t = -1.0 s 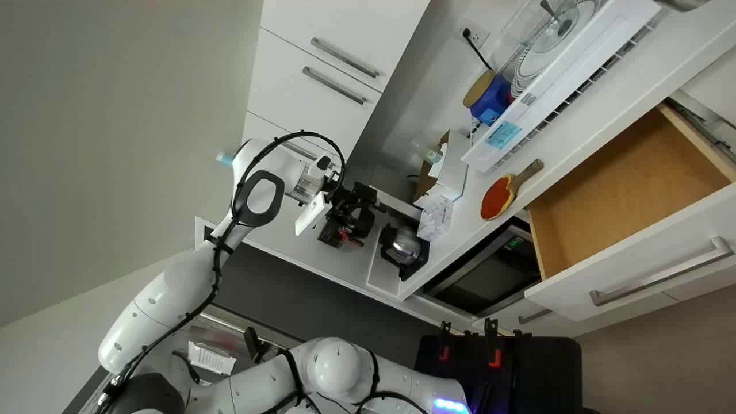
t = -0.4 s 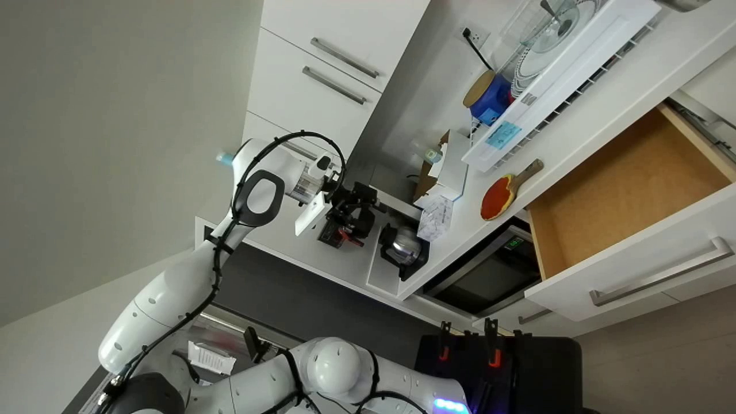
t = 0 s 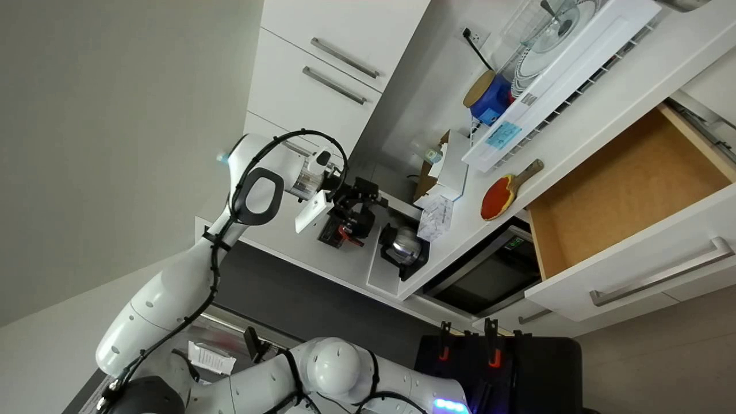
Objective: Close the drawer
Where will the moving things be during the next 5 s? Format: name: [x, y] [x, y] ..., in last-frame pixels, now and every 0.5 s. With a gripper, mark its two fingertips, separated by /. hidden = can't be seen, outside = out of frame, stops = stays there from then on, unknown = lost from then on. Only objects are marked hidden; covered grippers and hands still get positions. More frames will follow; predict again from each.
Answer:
gripper: [387, 203]/[367, 219] [425, 199]/[396, 207] [477, 217]/[441, 219] [495, 232]/[458, 232] [504, 237]/[466, 229] [545, 265]/[502, 245] [586, 281]/[556, 263] [604, 285]/[601, 283] [611, 291]/[610, 291] [611, 283]/[611, 283] [614, 266]/[614, 265]

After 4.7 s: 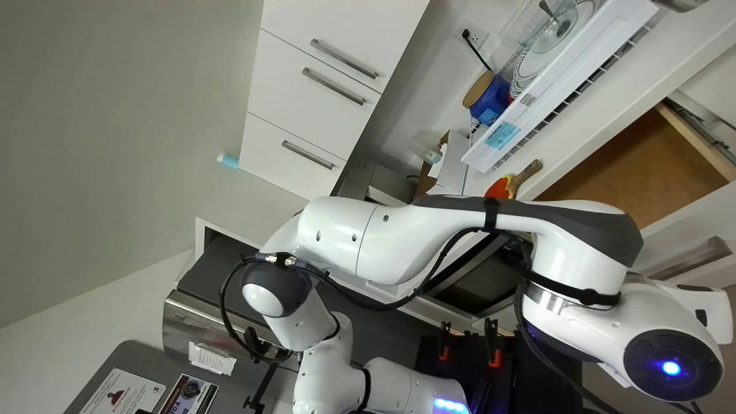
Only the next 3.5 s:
white-fronted wooden drawer: [636, 215] [626, 201] [615, 188] [605, 174] [595, 161] stops
gripper: [616, 278]/[616, 278] [610, 253]/[609, 252] [605, 228]/[604, 228] [598, 198]/[598, 198] [596, 178]/[596, 178] [597, 174]/[597, 174] [592, 216]/[592, 216] [550, 240]/[550, 240]

